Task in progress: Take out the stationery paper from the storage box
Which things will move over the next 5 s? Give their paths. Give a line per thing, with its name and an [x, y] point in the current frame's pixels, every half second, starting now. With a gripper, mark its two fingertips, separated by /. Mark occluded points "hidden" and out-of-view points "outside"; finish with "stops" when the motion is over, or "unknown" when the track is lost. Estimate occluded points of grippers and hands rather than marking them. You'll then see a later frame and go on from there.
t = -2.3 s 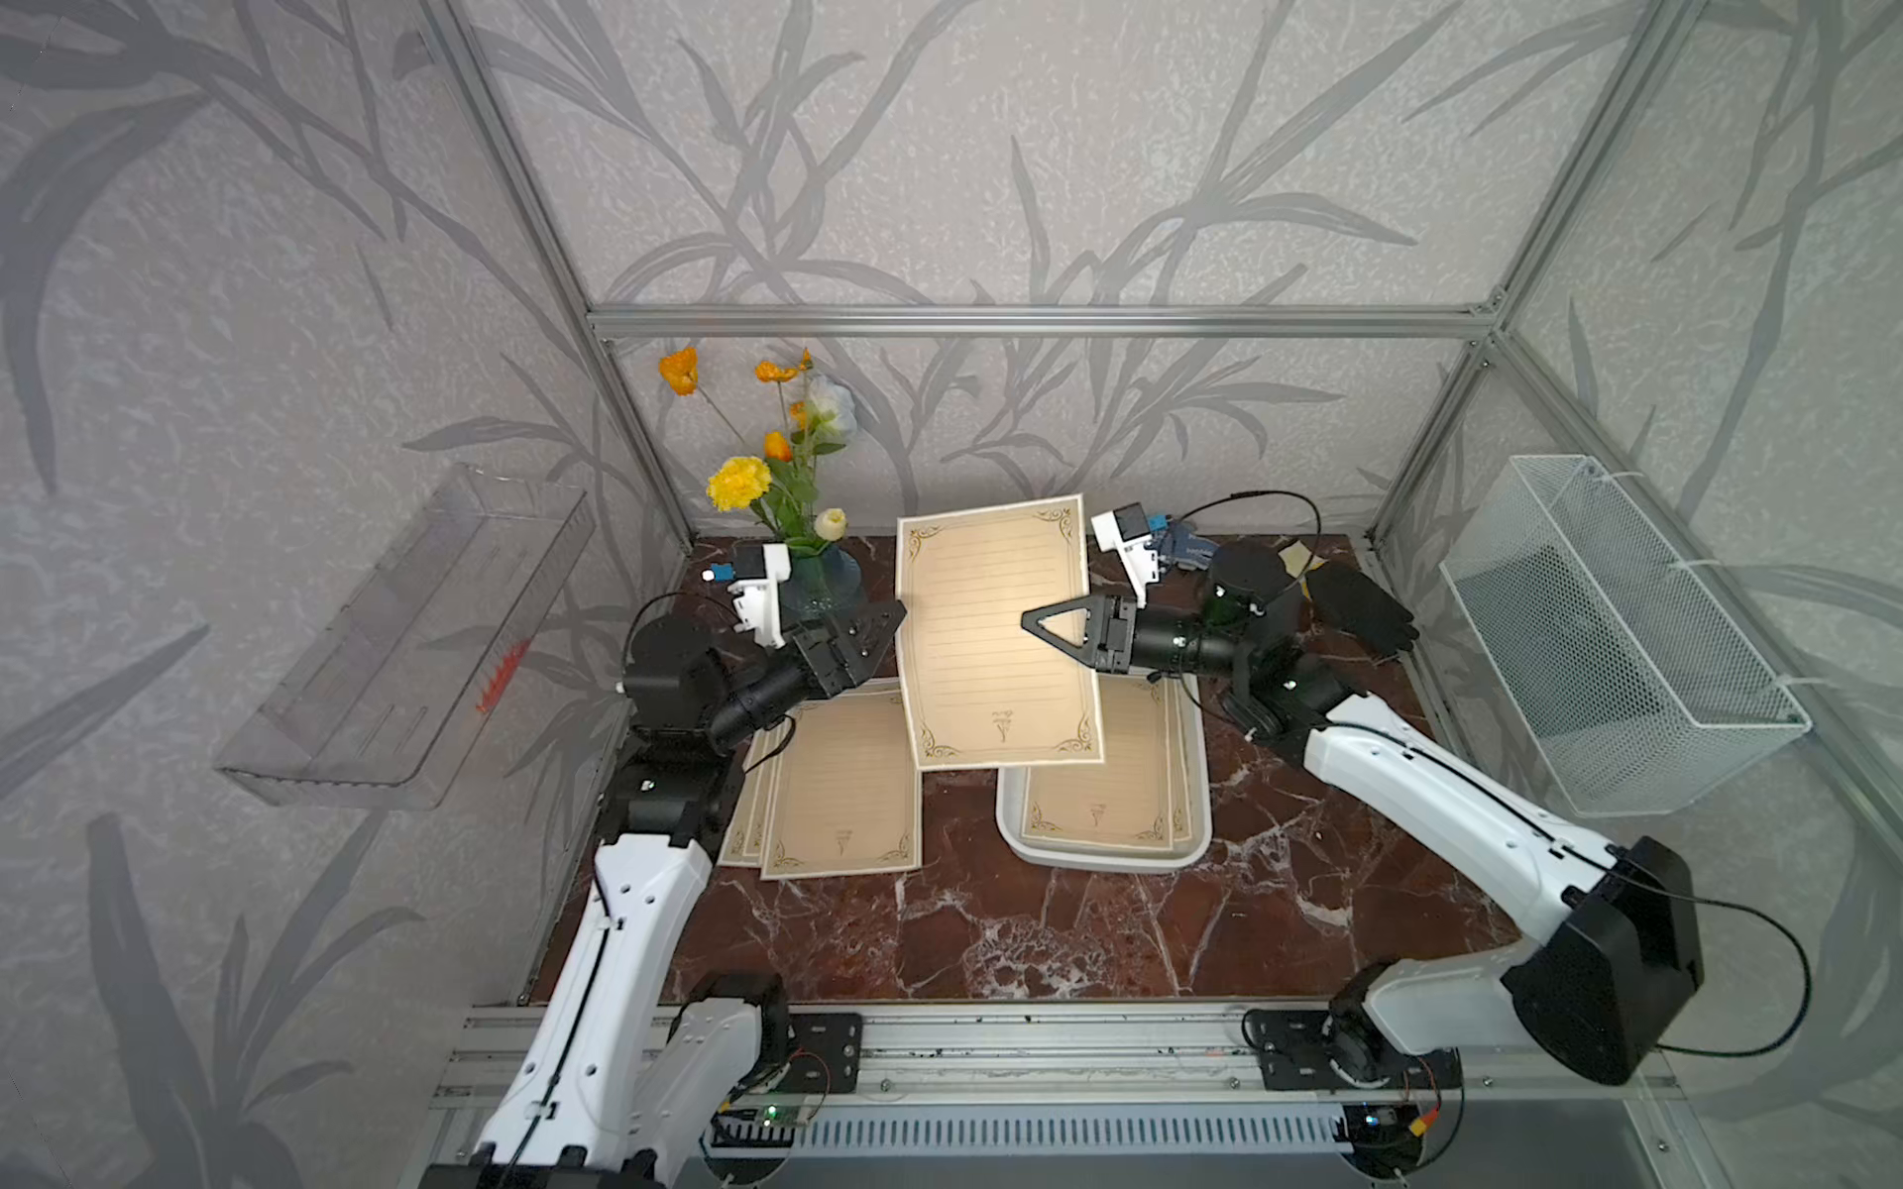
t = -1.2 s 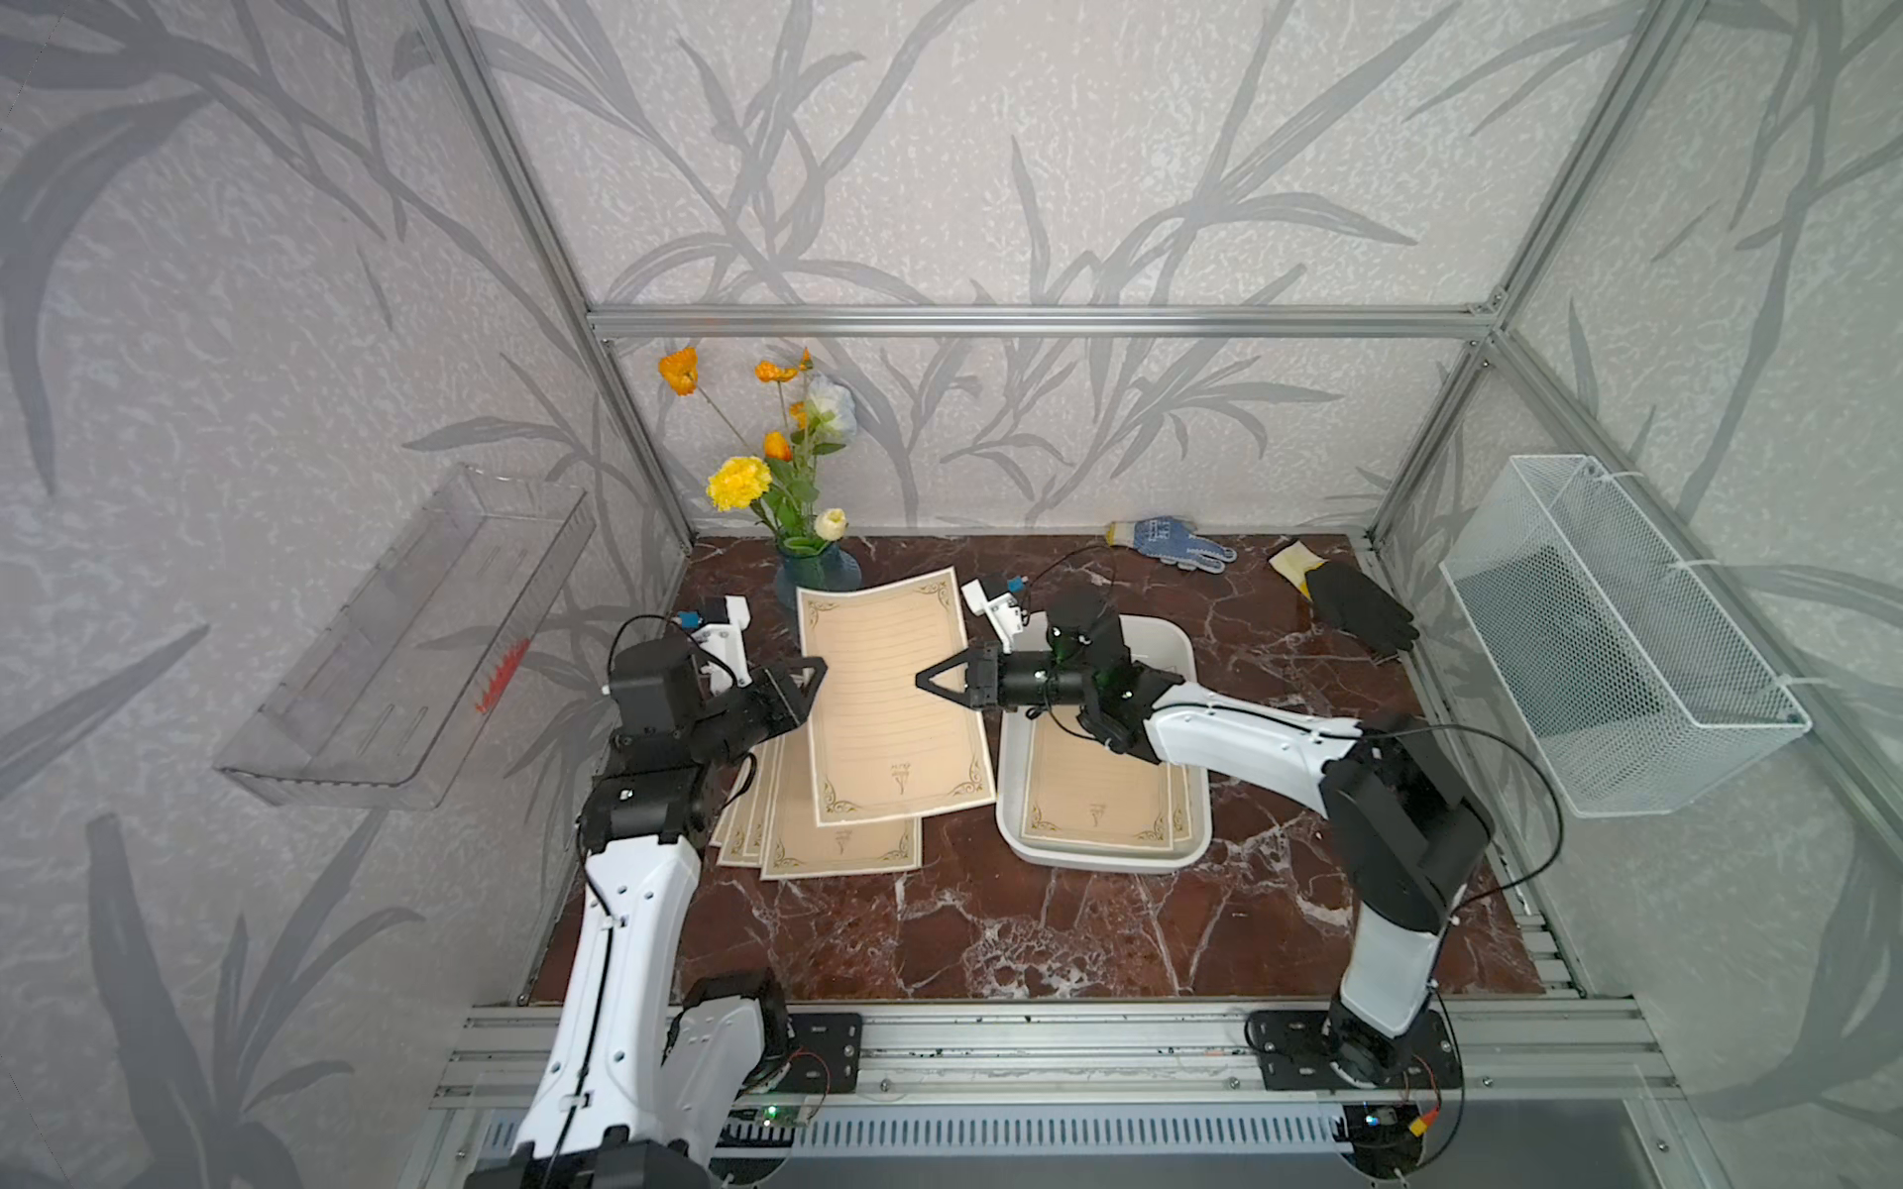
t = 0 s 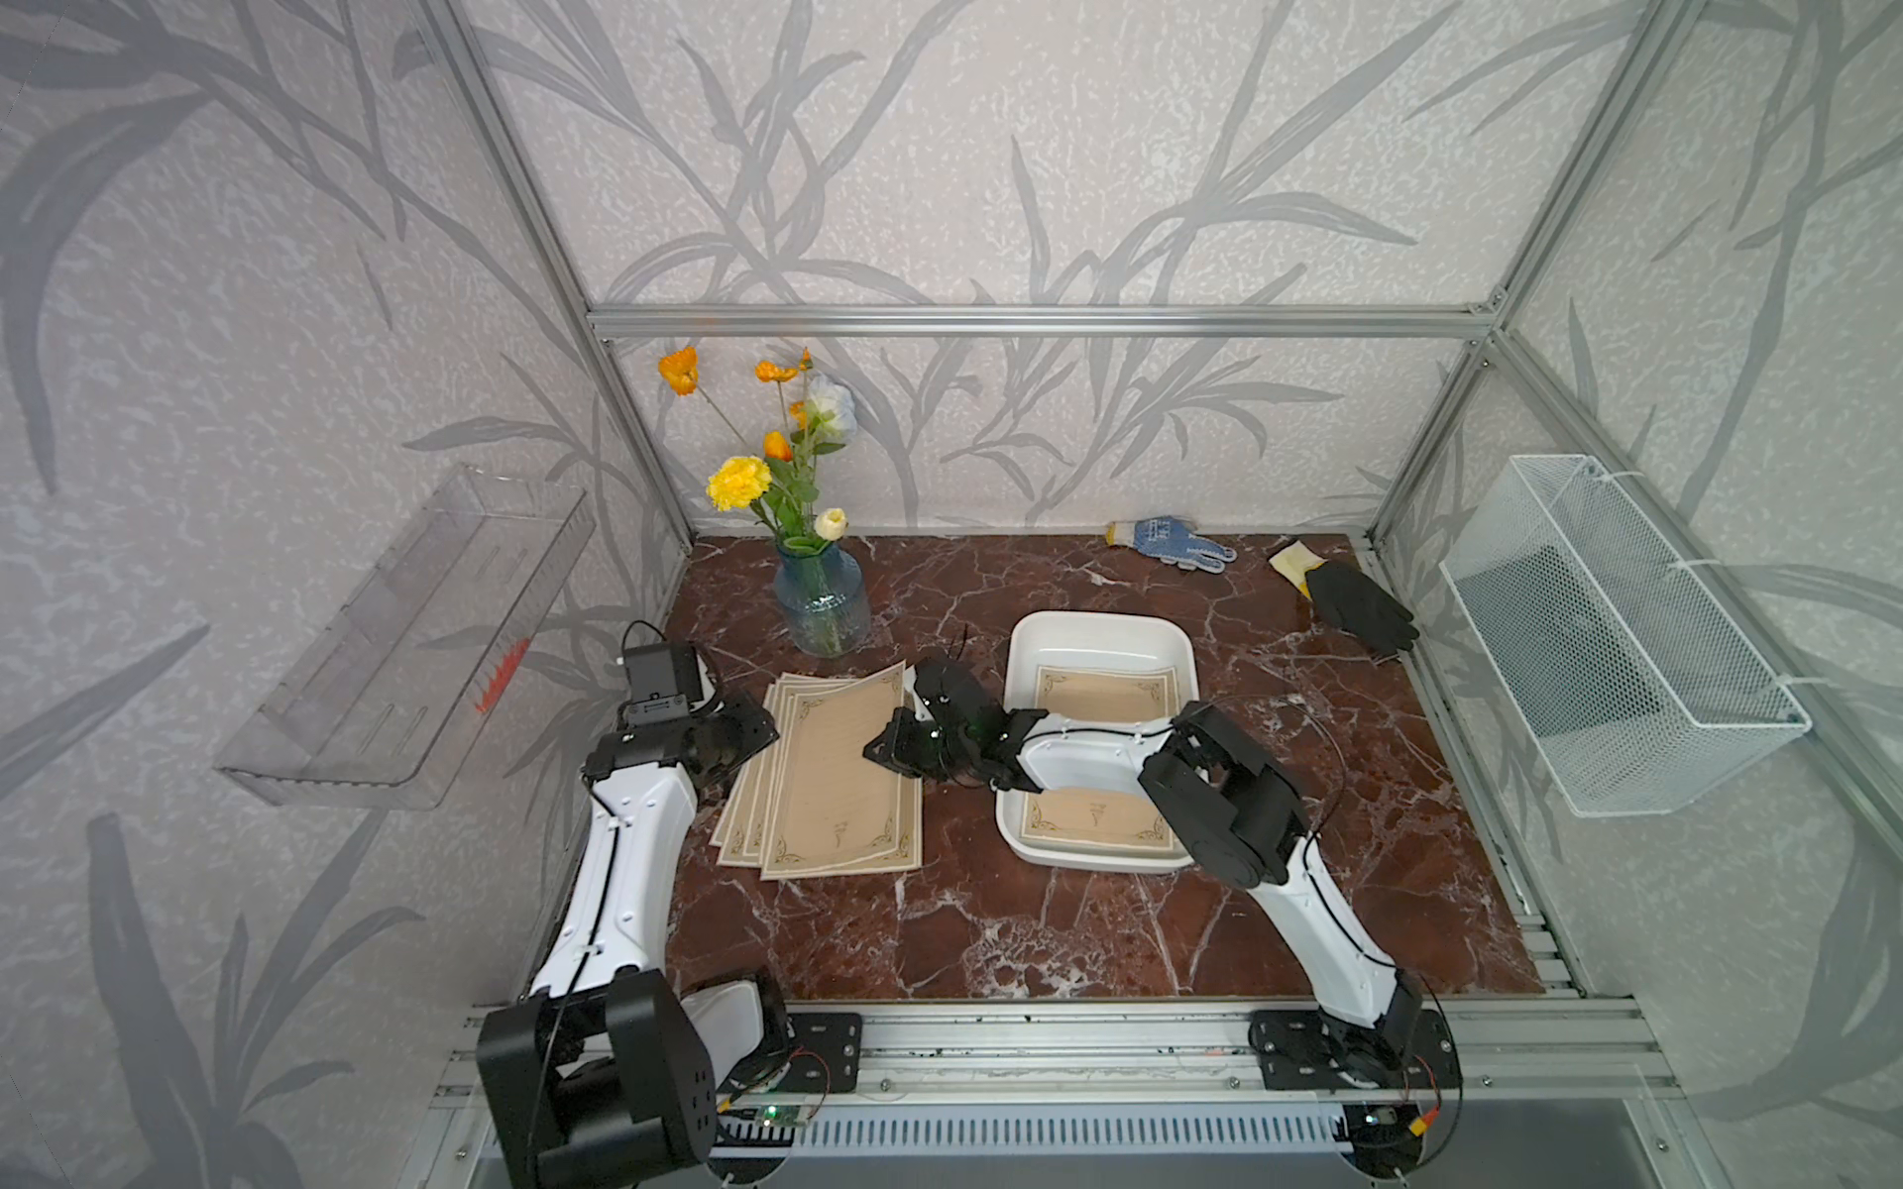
beige stationery sheet: [842, 767] [824, 767] [805, 767] stops
robot's left gripper: [738, 742]/[768, 719] [735, 740]/[766, 717] [718, 749]/[753, 722] [755, 715]/[796, 697] [897, 681]/[941, 676] [966, 716]/[1007, 710] [975, 723]/[1013, 717] [979, 731]/[1015, 725] [981, 726]/[1017, 719] [982, 731]/[1016, 724] [996, 730]/[1008, 727]
robot's right gripper: [856, 750]/[857, 750] [856, 752]/[886, 764] [864, 735]/[897, 744] [897, 695]/[933, 694] [1090, 694]/[1136, 690] [1132, 735]/[1180, 734] [1123, 771]/[1167, 773] [1124, 777]/[1168, 781] [1100, 767]/[1141, 773] [1115, 759]/[1155, 769] [1116, 760]/[1154, 769]

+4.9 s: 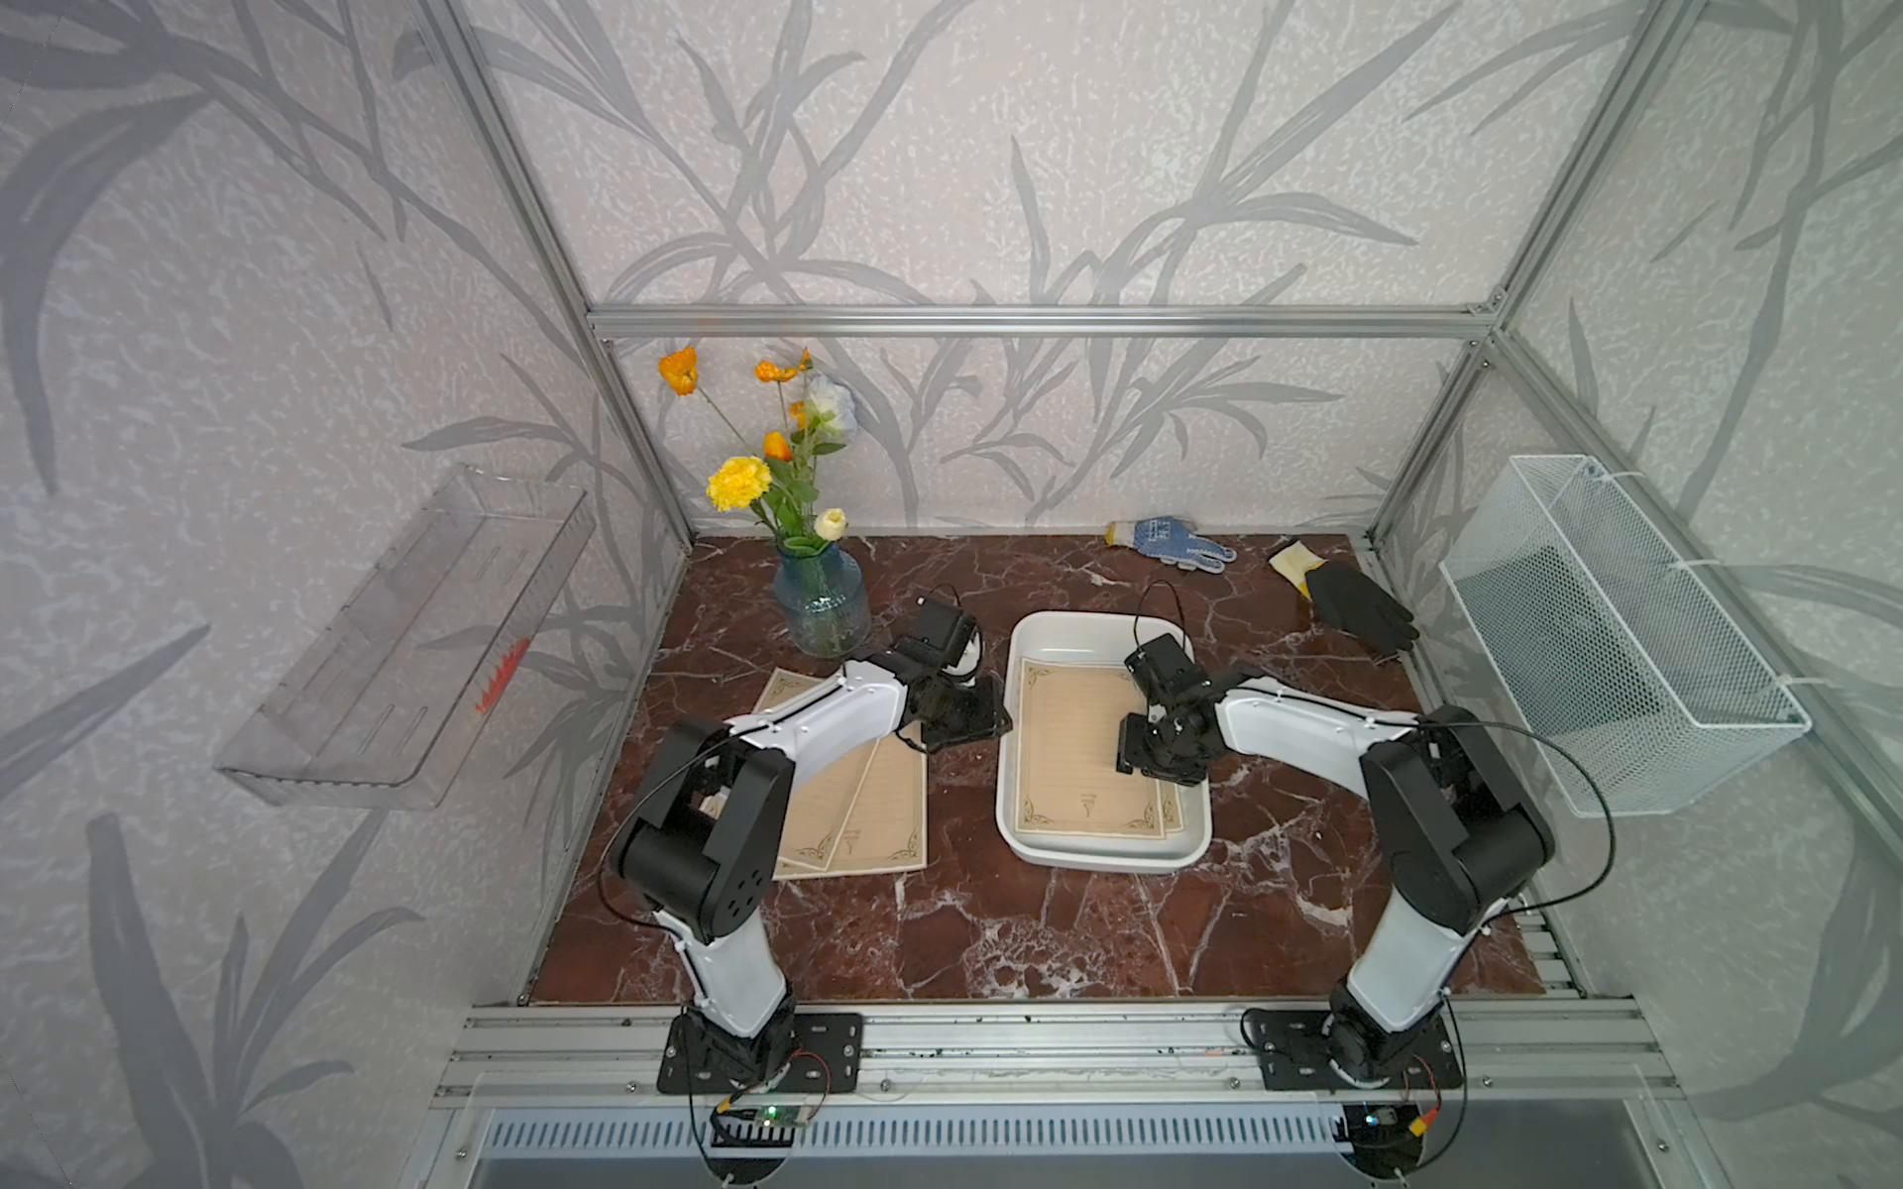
beige stationery sheet: [1088, 749] [1085, 749] [1081, 747] [1079, 742] [1076, 738] [1069, 734] [1067, 734] [1078, 715] [1109, 673] [1134, 637] [1128, 629]
robot's left gripper: [988, 731]/[1010, 727] [1007, 727]/[1008, 727] [1007, 727]/[1009, 727] [1009, 726]/[1010, 725] [1010, 726]/[1012, 725] [1010, 726]/[1012, 725] [1010, 726]/[1012, 726] [994, 722]/[1015, 717] [1005, 646]/[1028, 643] [1045, 596]/[1061, 600] [1058, 609]/[1063, 620]
robot's right gripper: [1117, 760]/[1154, 769] [1116, 760]/[1152, 769] [1113, 746]/[1143, 756] [1122, 744]/[1143, 753] [1120, 756]/[1133, 763] [1115, 750]/[1121, 754] [1102, 752]/[1105, 754] [1109, 737]/[1109, 737] [1132, 664]/[1132, 664] [1184, 687]/[1184, 687] [1206, 696]/[1206, 696]

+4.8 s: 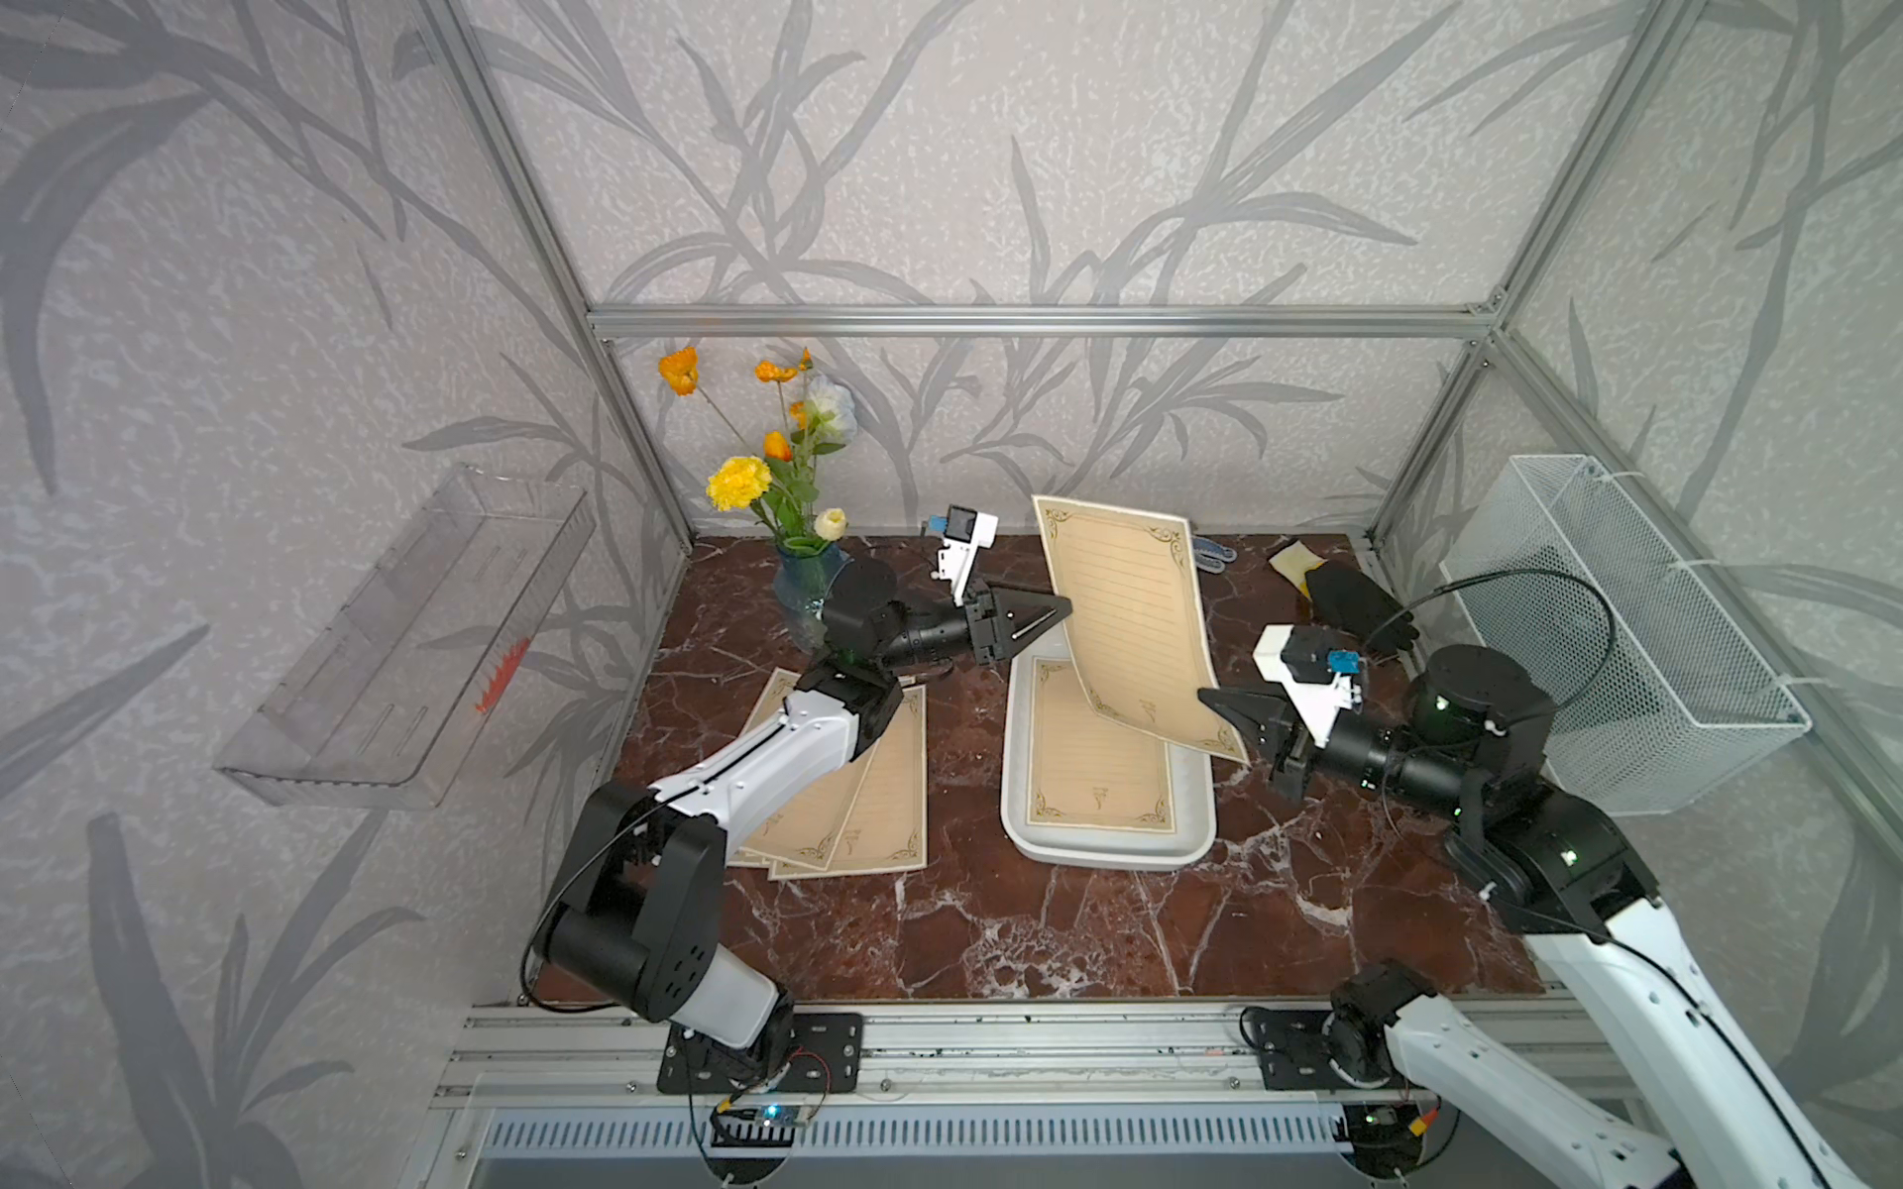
beige stationery sheet: [1136, 624] [1115, 636] [1118, 696] [1093, 703] [1082, 707] [1074, 709] [1075, 702] [1086, 679] [1091, 668] [1089, 661] [1079, 649]
robot's left gripper: [1060, 598]/[1069, 607] [1045, 625]/[1049, 645] [1025, 652]/[1030, 672] [1006, 668]/[1007, 669] [984, 668]/[985, 670] [977, 686]/[977, 688] [976, 696]/[977, 698] [977, 676]/[978, 678] stops
robot's right gripper: [1201, 695]/[1201, 695] [1215, 691]/[1215, 691] [1221, 690]/[1221, 690] [1210, 685]/[1210, 685] [1208, 728]/[1212, 691] [1238, 767]/[1253, 666] [1199, 795]/[1196, 686] [1193, 797]/[1196, 682] [1116, 751]/[1121, 686] [1129, 731]/[1142, 679] [1108, 711]/[1108, 711]

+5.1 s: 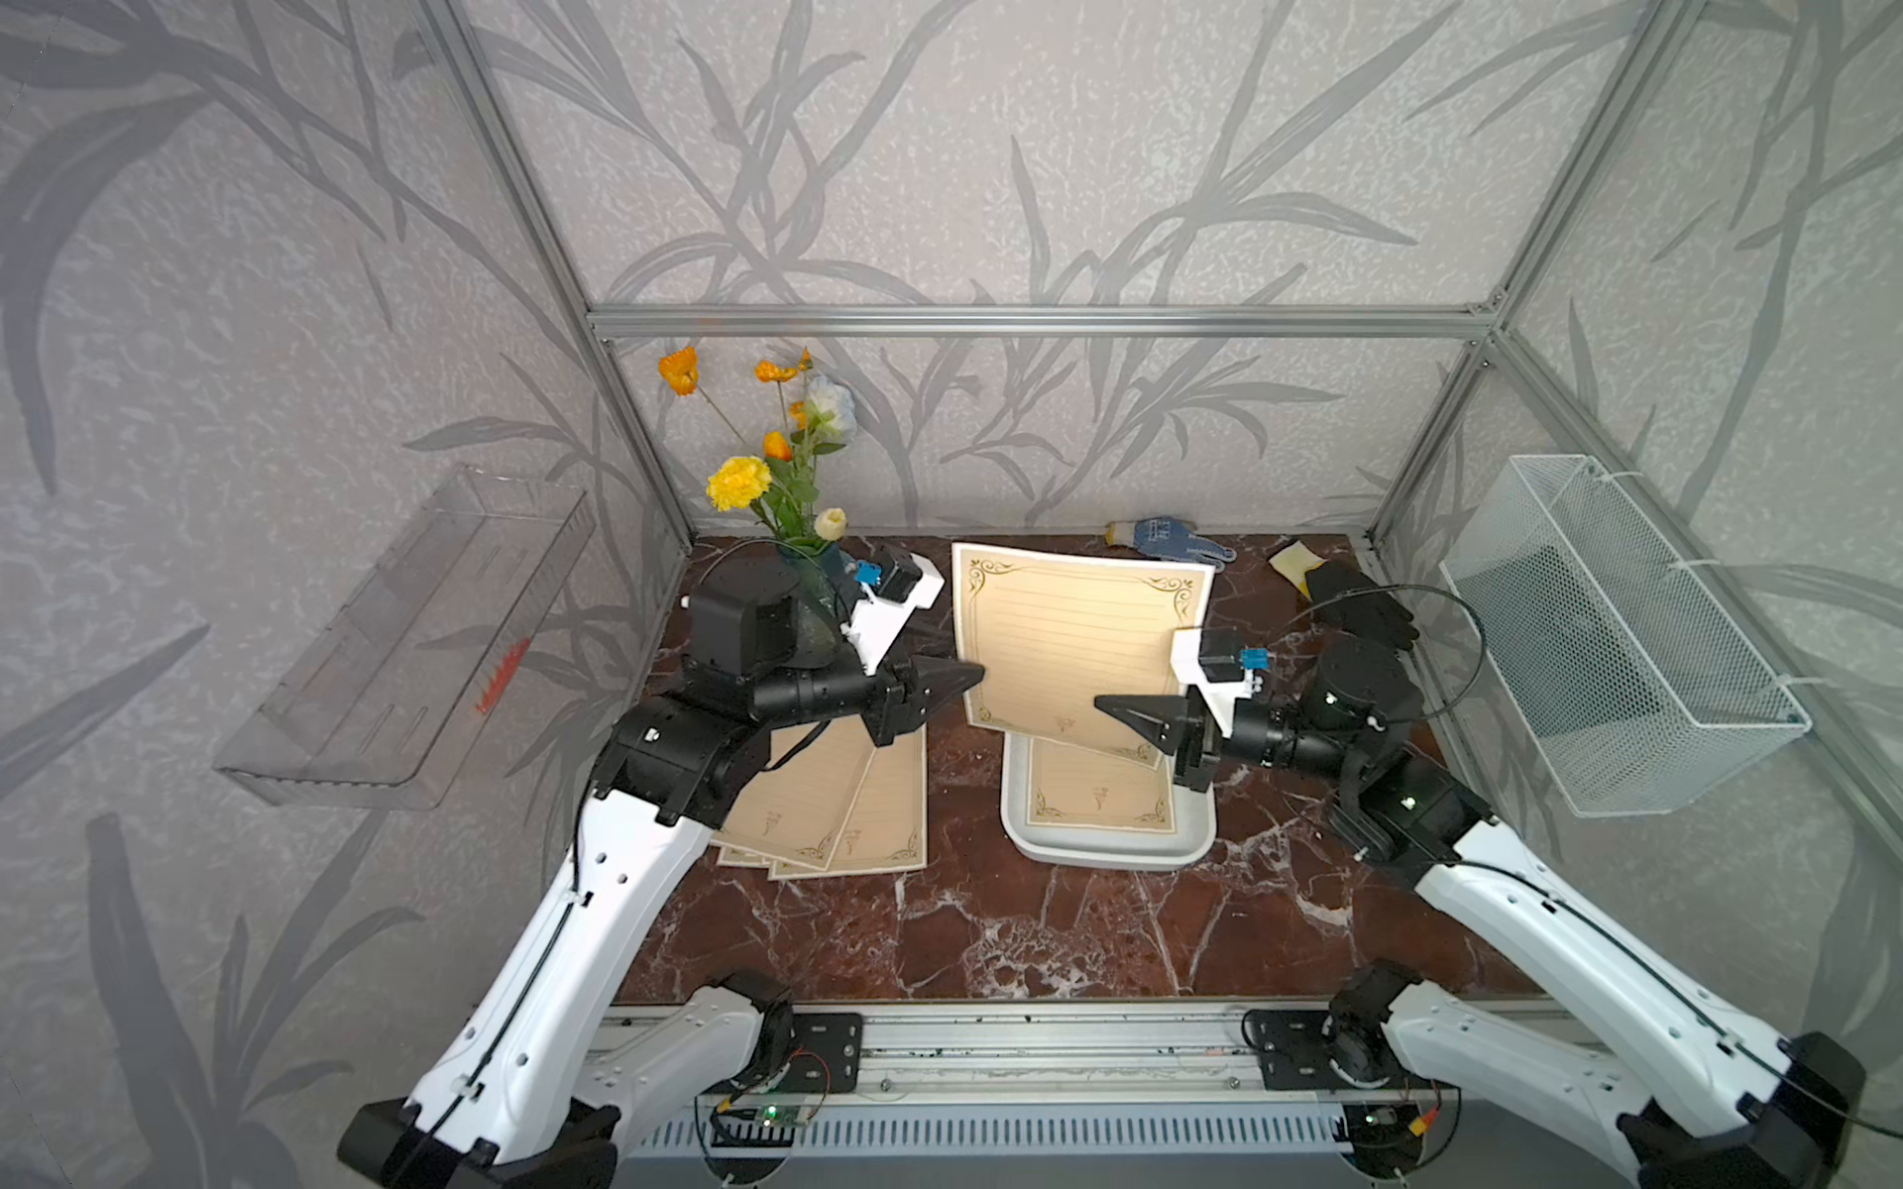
beige stationery sheet: [1076, 645] [971, 648] [860, 701] [836, 740] [839, 754] stops
robot's left gripper: [960, 643]/[979, 671] [816, 572]/[886, 597] [650, 596]/[751, 585] [699, 585]/[796, 590] [706, 585]/[801, 592] [701, 586]/[798, 591] [699, 586]/[796, 591] [739, 587]/[826, 593] [896, 614]/[957, 627] [989, 643]/[1025, 648] [987, 686]/[1031, 688]
robot's right gripper: [1101, 702]/[1101, 702] [990, 711]/[990, 711] [867, 710]/[867, 710] [833, 742]/[833, 742] [841, 753]/[848, 755] [861, 766]/[897, 775] [857, 726]/[917, 739] [907, 693]/[970, 683] [1036, 677]/[1100, 649] [1148, 673]/[1189, 664] [1129, 713]/[1185, 705]

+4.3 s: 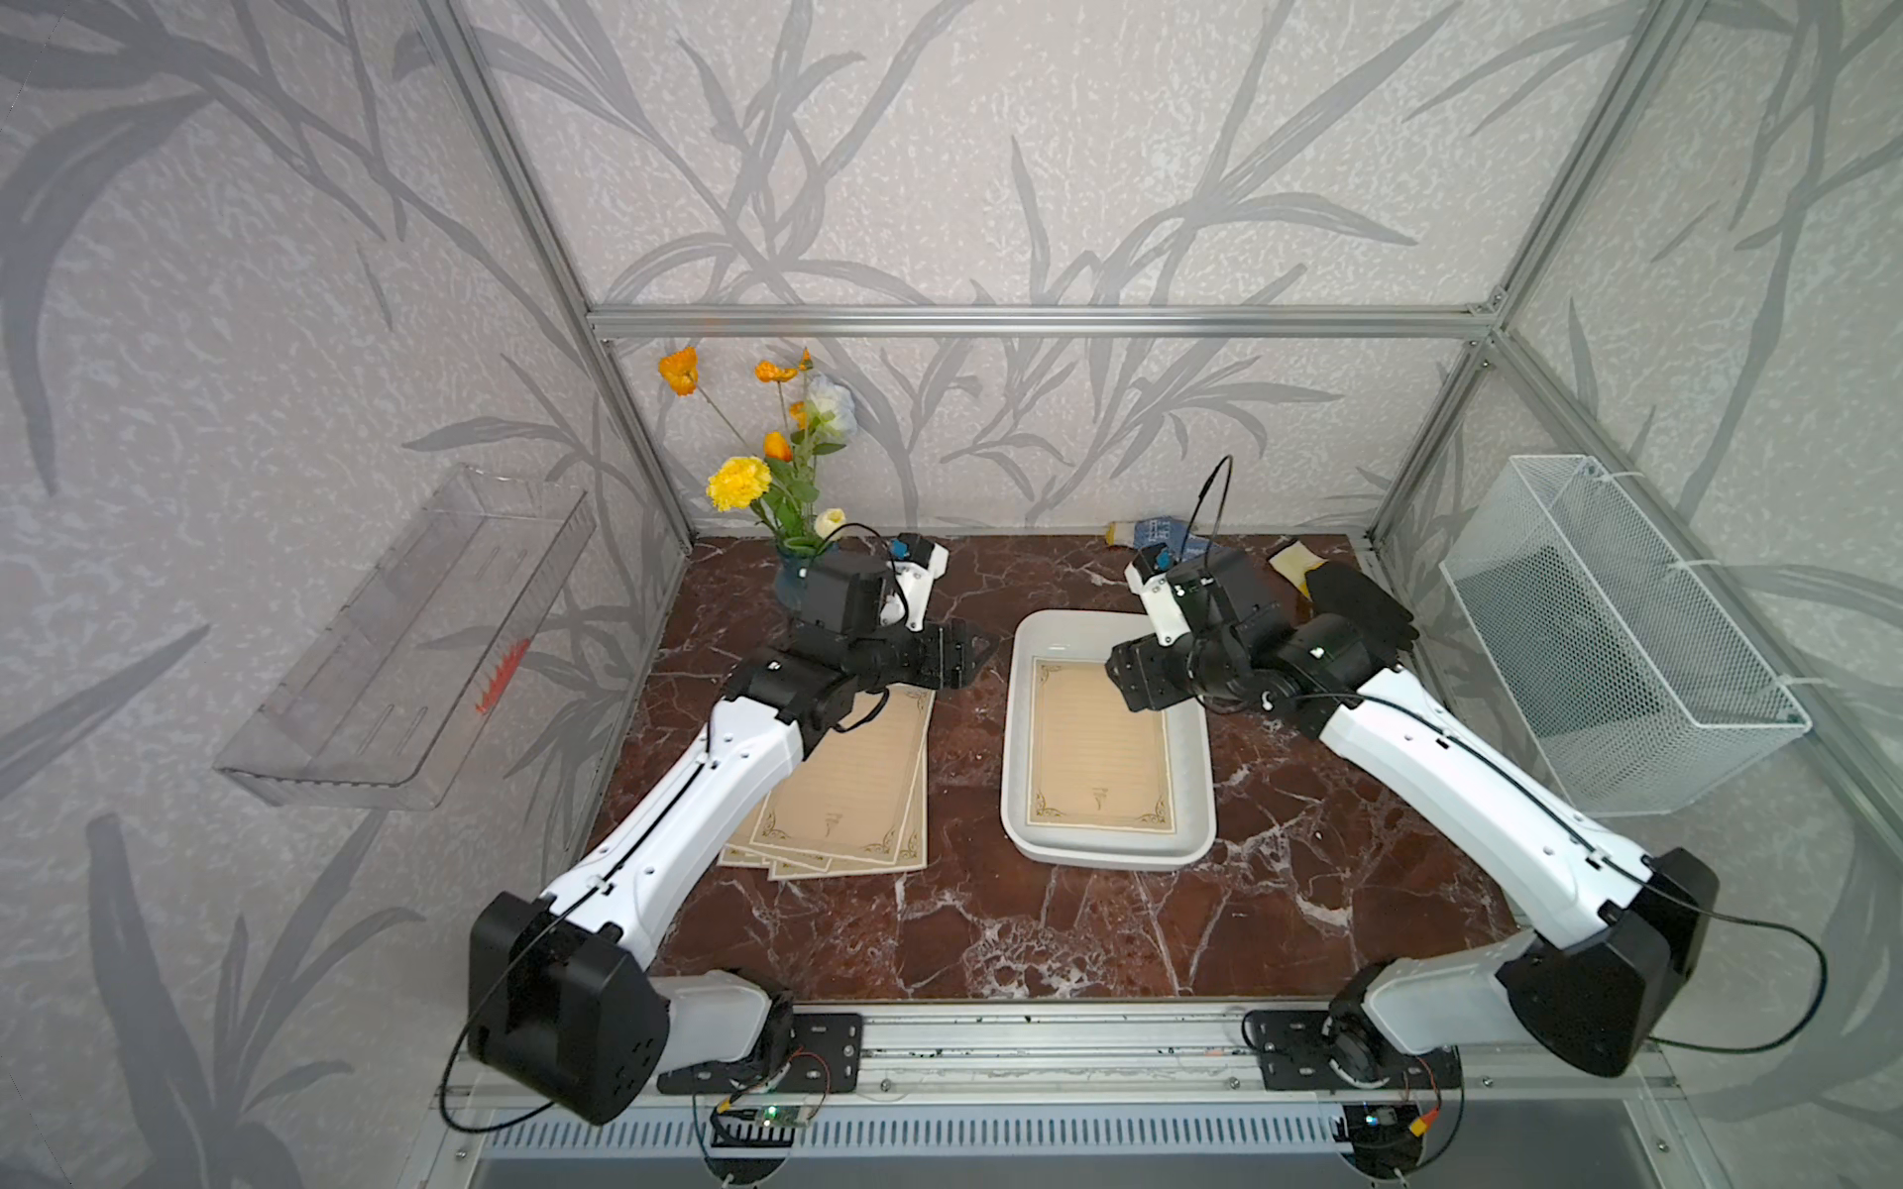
robot's left gripper: [951, 635]/[998, 643] [986, 669]/[1030, 672] [997, 703]/[1032, 705] [1013, 715]/[1019, 715] [1009, 711]/[1023, 711] [1019, 710]/[1040, 710] [1022, 709]/[1041, 709] [1031, 711]/[1037, 710] stops
robot's right gripper: [1109, 665]/[1162, 648] [1136, 694]/[1191, 685] [1129, 730]/[1178, 724] [1130, 732]/[1174, 728] [1135, 732]/[1183, 729] [1139, 735]/[1187, 732] [1138, 735]/[1186, 732] [1137, 736]/[1187, 732] [1130, 729]/[1183, 727] [1116, 725]/[1164, 728] [1118, 722]/[1146, 730]

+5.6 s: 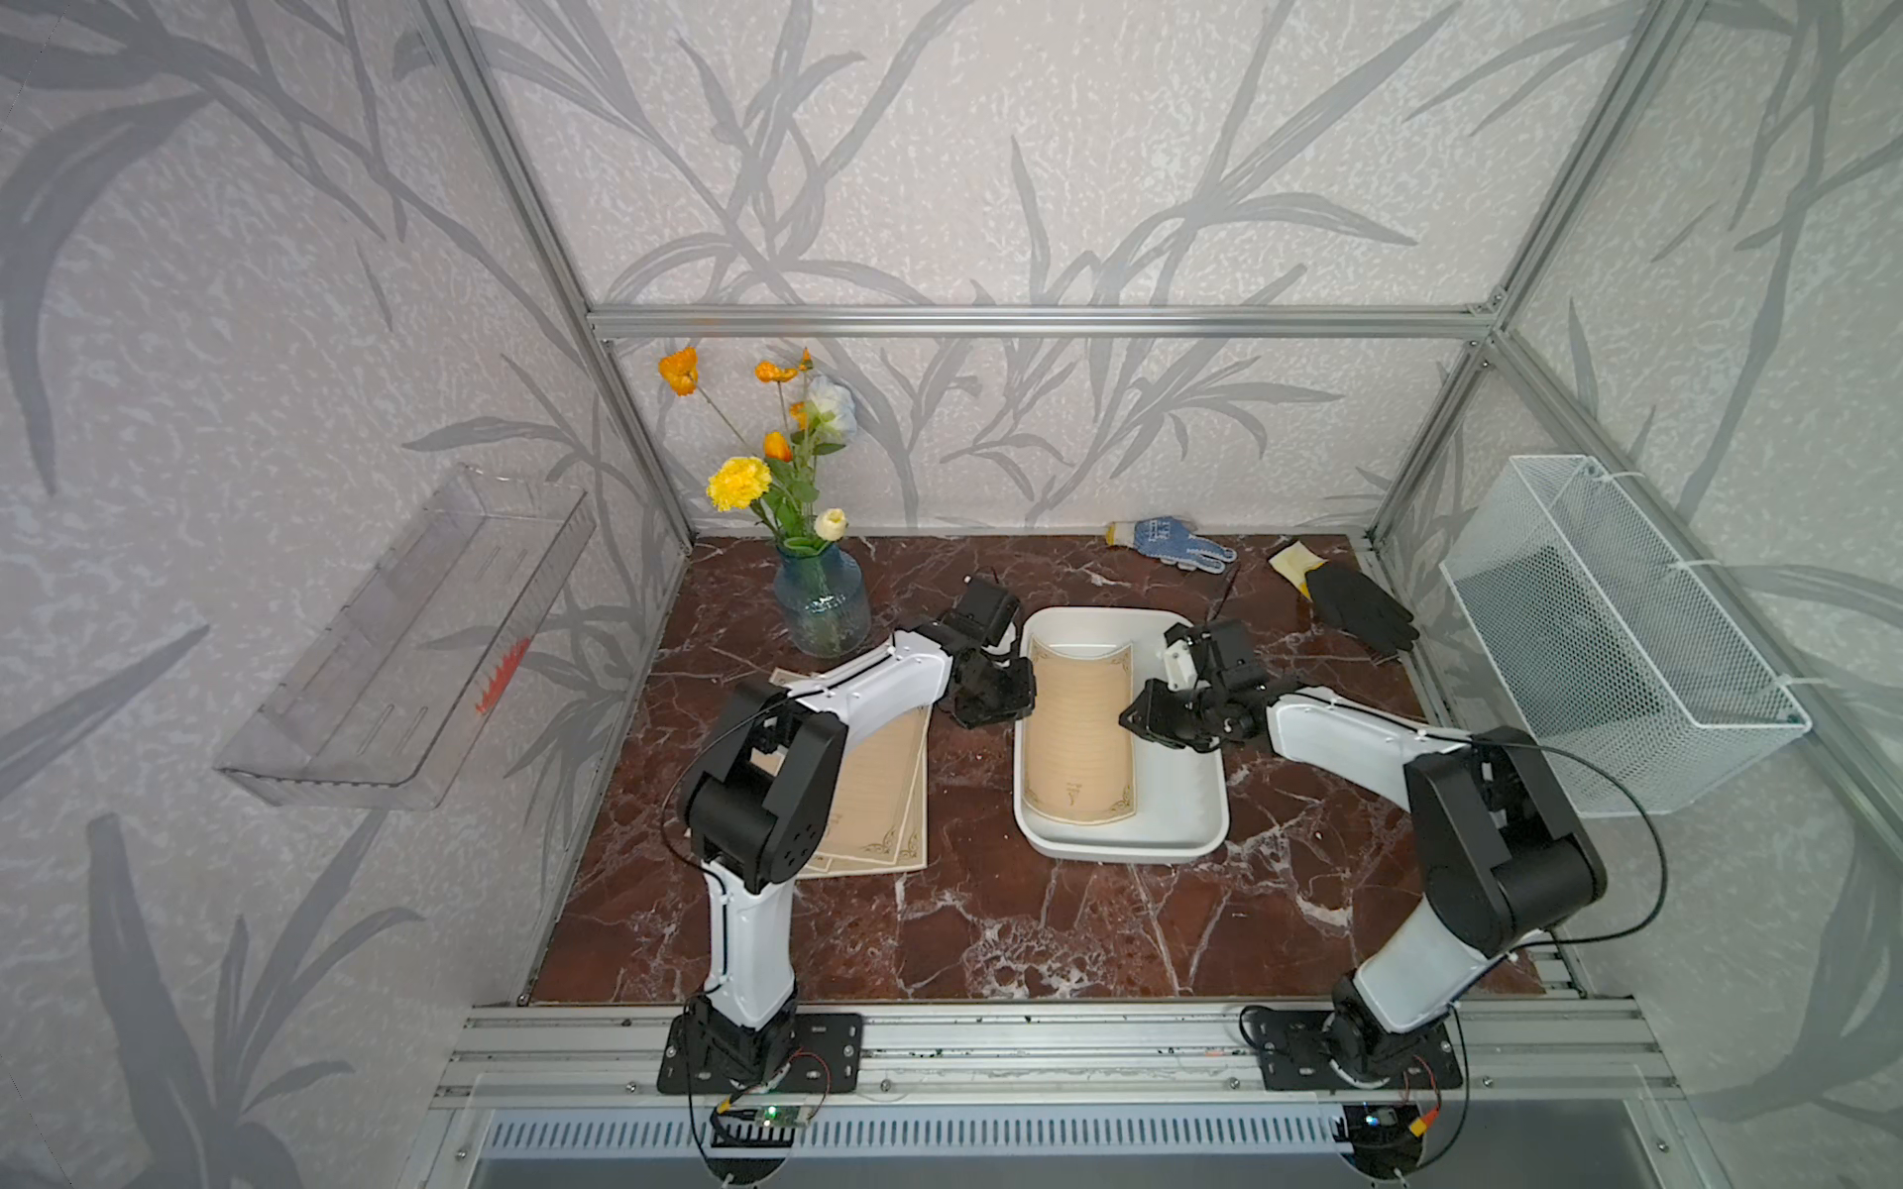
beige stationery sheet: [1079, 734] [1079, 737] [1079, 735] [1094, 707] [1109, 658] [1090, 616] [1109, 651] [1077, 656] [1035, 642] [972, 647] [919, 673]
robot's left gripper: [1020, 710]/[1025, 709] [1020, 710]/[1025, 709] [1020, 710]/[1025, 709] [1003, 696]/[1030, 690] [965, 628]/[999, 625] [965, 621]/[1000, 654] [986, 641]/[1010, 694] [995, 696]/[1000, 715] [975, 706]/[975, 708] [914, 693]/[914, 694] [861, 706]/[862, 706]
robot's right gripper: [1118, 717]/[1126, 720] [1118, 727]/[1127, 730] [1119, 735]/[1119, 735] [1133, 684]/[1133, 684] [1127, 672]/[1127, 672] [1202, 621]/[1202, 621] [1229, 670]/[1229, 670] [1189, 674]/[1189, 674] [1129, 669]/[1129, 669] [1032, 653]/[1032, 653] [973, 680]/[973, 680]

